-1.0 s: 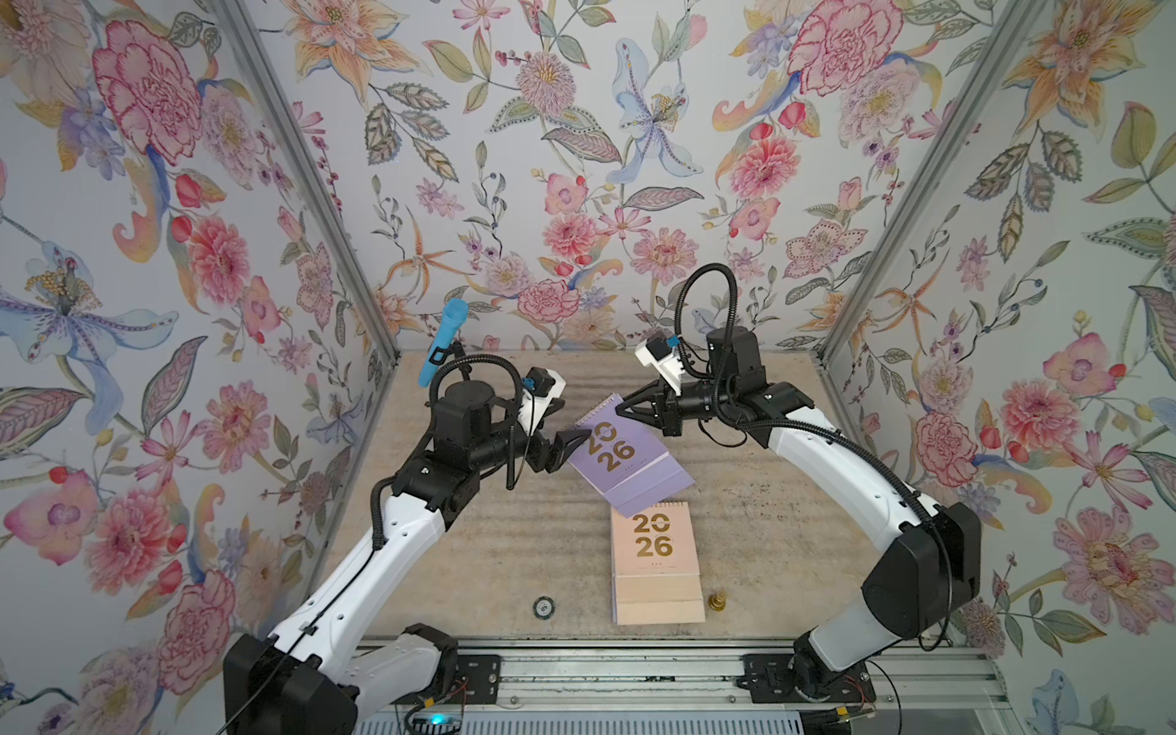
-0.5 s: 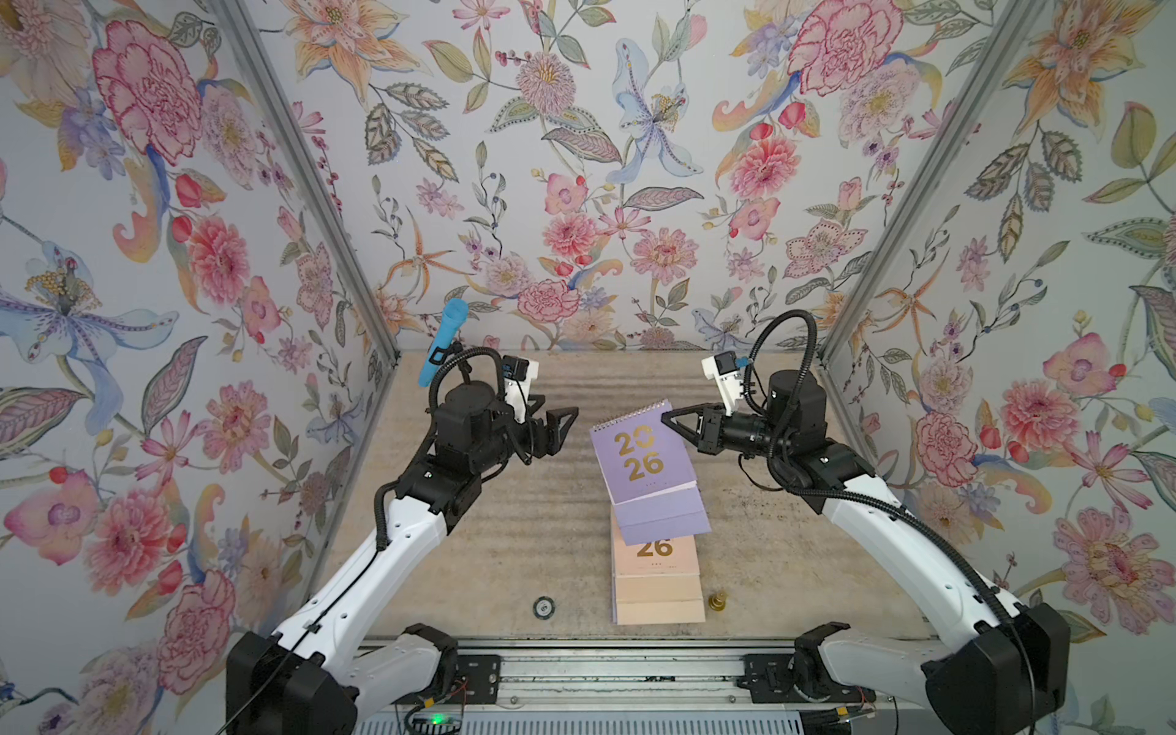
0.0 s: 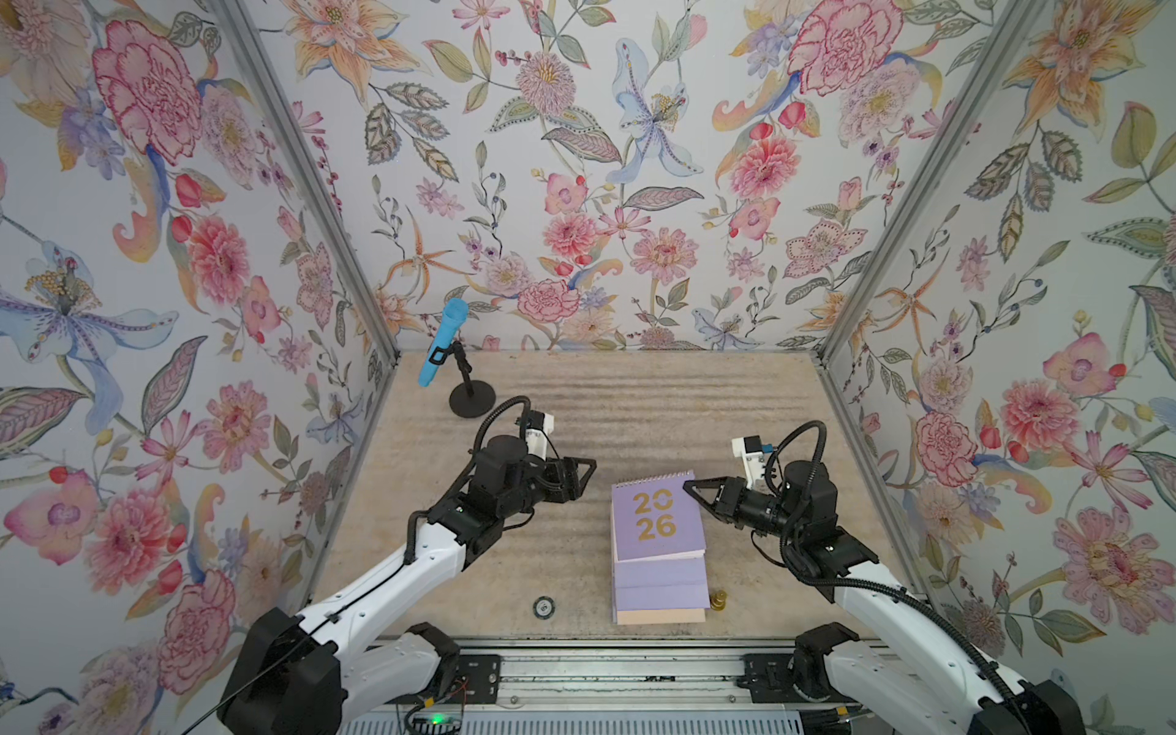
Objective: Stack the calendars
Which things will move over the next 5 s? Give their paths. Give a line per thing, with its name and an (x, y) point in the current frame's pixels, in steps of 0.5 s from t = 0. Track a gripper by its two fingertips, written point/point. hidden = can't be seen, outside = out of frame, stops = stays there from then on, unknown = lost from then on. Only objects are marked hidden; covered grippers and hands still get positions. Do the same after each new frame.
robot's left gripper: (569, 463)/(595, 464) (579, 505)/(604, 501) (588, 508)/(613, 503) (594, 510)/(618, 504) (605, 516)/(628, 511) (608, 521)/(631, 515) (611, 521)/(634, 515) (610, 521)/(633, 515) (607, 518)/(631, 512) (541, 469)/(575, 459) (447, 441)/(501, 438)
robot's right gripper: (685, 485)/(686, 486) (694, 497)/(694, 497) (690, 499)/(690, 500) (683, 501)/(684, 502) (682, 502)/(682, 503) (682, 504)/(684, 506) (685, 508)/(688, 511) (685, 508)/(691, 515) (684, 497)/(698, 509) (695, 473)/(721, 482) (732, 452)/(774, 457)

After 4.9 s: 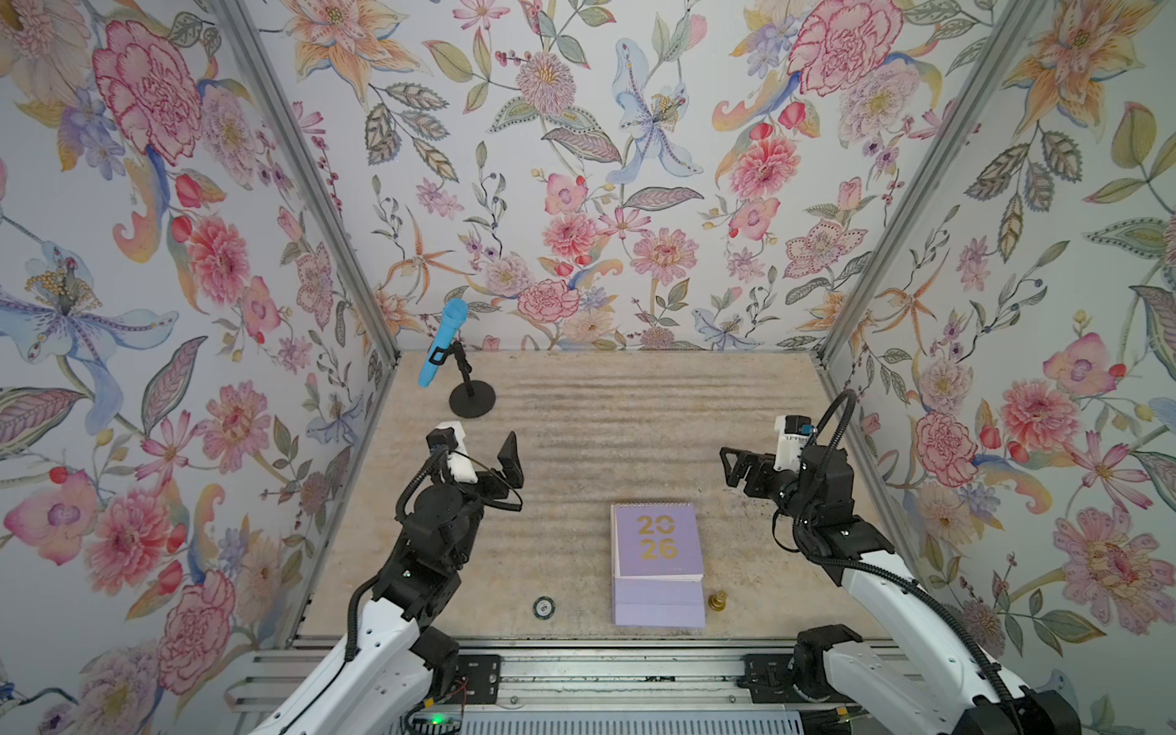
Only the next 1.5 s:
robot's left gripper: (462, 438)/(513, 435) (411, 478)/(464, 470) (411, 464)/(460, 457) (411, 454)/(460, 448)
robot's right gripper: (723, 450)/(762, 455) (757, 452)/(804, 460) (777, 458)/(824, 467) (759, 444)/(805, 448)

